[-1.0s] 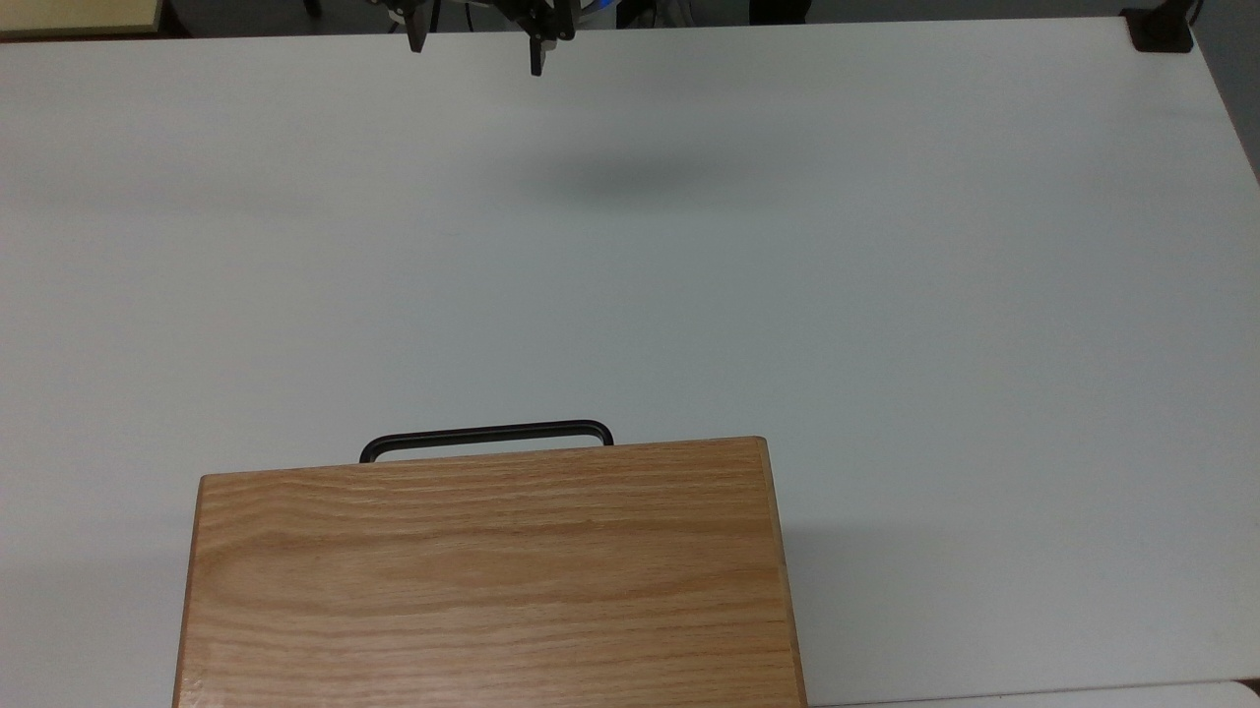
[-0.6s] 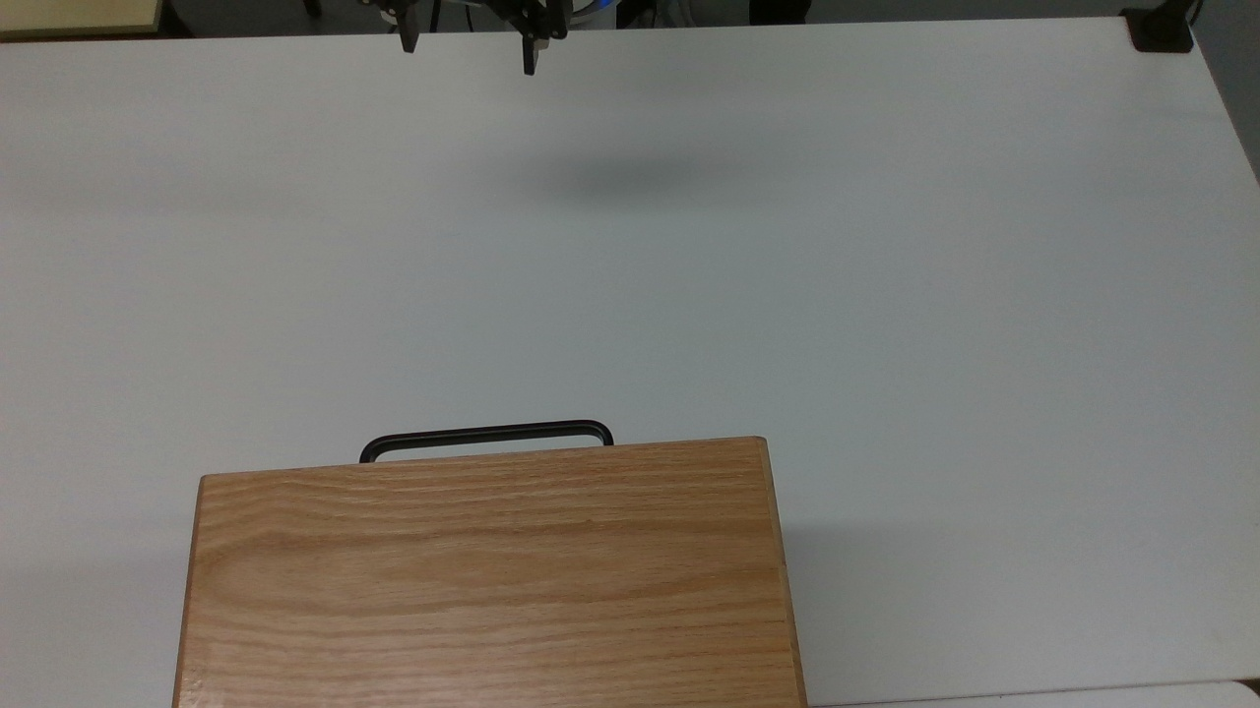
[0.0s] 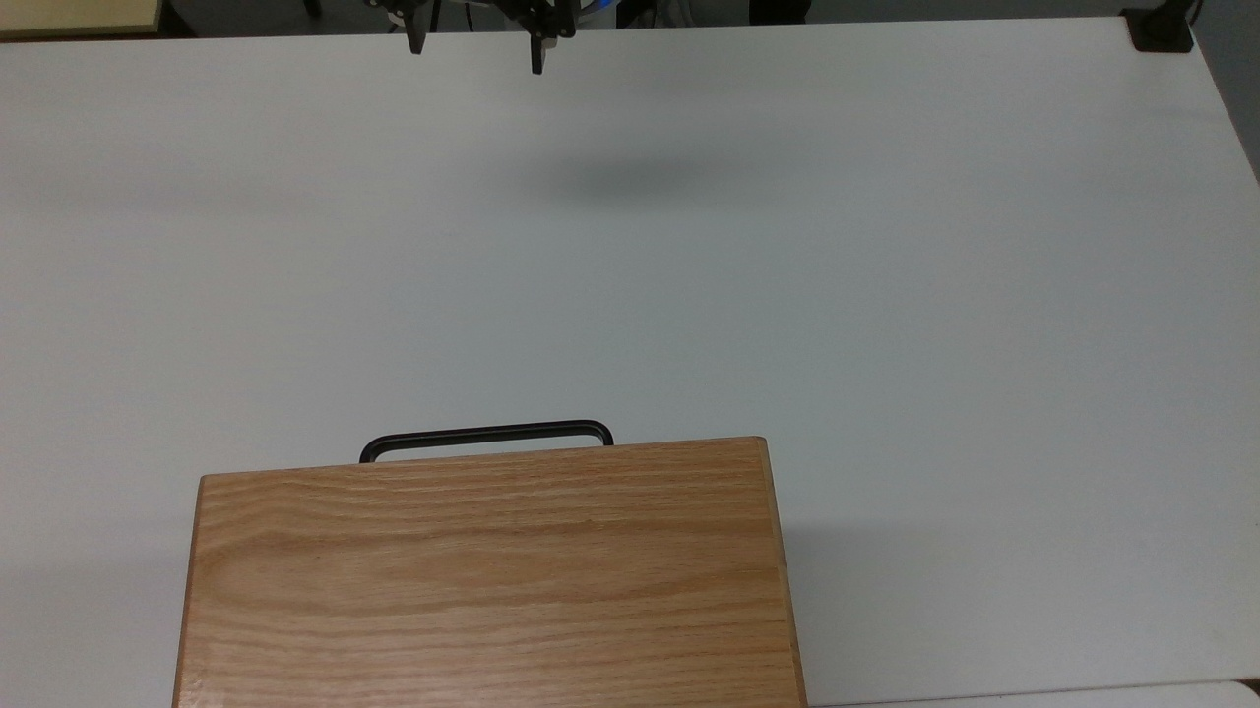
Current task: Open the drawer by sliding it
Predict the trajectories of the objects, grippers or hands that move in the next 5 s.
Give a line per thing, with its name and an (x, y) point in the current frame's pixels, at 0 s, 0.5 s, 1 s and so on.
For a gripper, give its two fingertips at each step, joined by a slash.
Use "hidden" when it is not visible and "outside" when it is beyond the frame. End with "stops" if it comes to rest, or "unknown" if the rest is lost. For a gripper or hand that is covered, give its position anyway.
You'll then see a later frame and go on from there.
wooden drawer with black handle: (490, 596) (490, 596) (490, 596) (490, 596) (490, 596) (490, 596) (490, 588) (492, 481) (492, 395) (494, 364) (493, 347)
gripper: (427, 47)/(535, 64) (471, 100)/(570, 120) (468, 241)/(501, 290) (496, 346)/(501, 389) (474, 420)/(476, 451) (464, 444)/(465, 456) (464, 435)/(465, 445) (466, 329)/(468, 338) (470, 238)/(474, 247) (472, 214)/(477, 224) (496, 182)/(514, 204)

